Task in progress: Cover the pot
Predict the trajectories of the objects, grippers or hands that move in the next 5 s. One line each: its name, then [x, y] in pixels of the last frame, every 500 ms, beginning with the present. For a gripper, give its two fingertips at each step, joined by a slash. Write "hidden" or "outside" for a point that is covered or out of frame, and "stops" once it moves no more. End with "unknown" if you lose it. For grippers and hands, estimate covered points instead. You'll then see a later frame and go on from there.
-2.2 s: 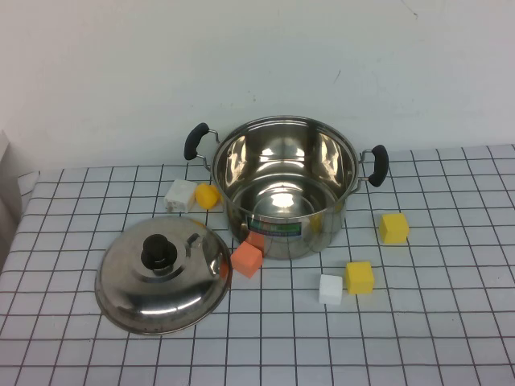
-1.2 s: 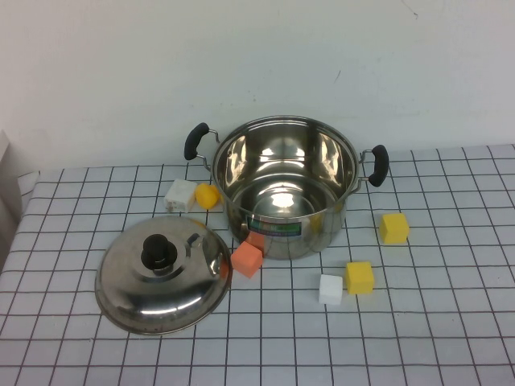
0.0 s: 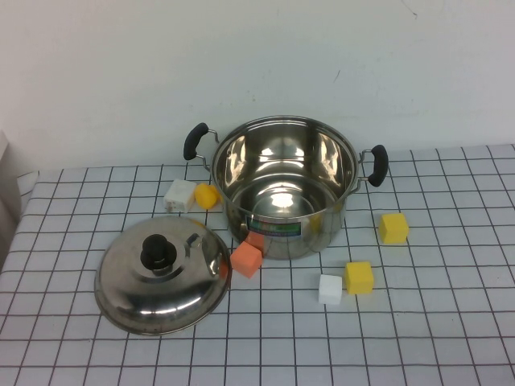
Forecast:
steel pot lid with black knob: [163, 274] [163, 274] [163, 274] [163, 274] [164, 274] [165, 274] [160, 273] [138, 245] [159, 166] [263, 145] [286, 153]
robot's left gripper: outside outside outside [68, 143]/[103, 142] [128, 199]/[168, 206] [138, 225]/[174, 230] [145, 224]/[165, 225] [113, 207]/[134, 204] [121, 102]/[144, 99] [267, 71]/[288, 75] [295, 106]/[314, 112]

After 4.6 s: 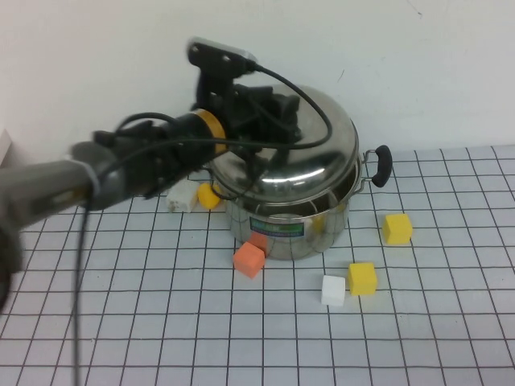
steel pot lid with black knob: [283, 145] [287, 155] [290, 162] stops
robot's left gripper: [282, 85]/[302, 90] [294, 108]/[314, 113] [298, 109]/[318, 114] [298, 110]/[324, 117] outside outside outside outside outside outside outside

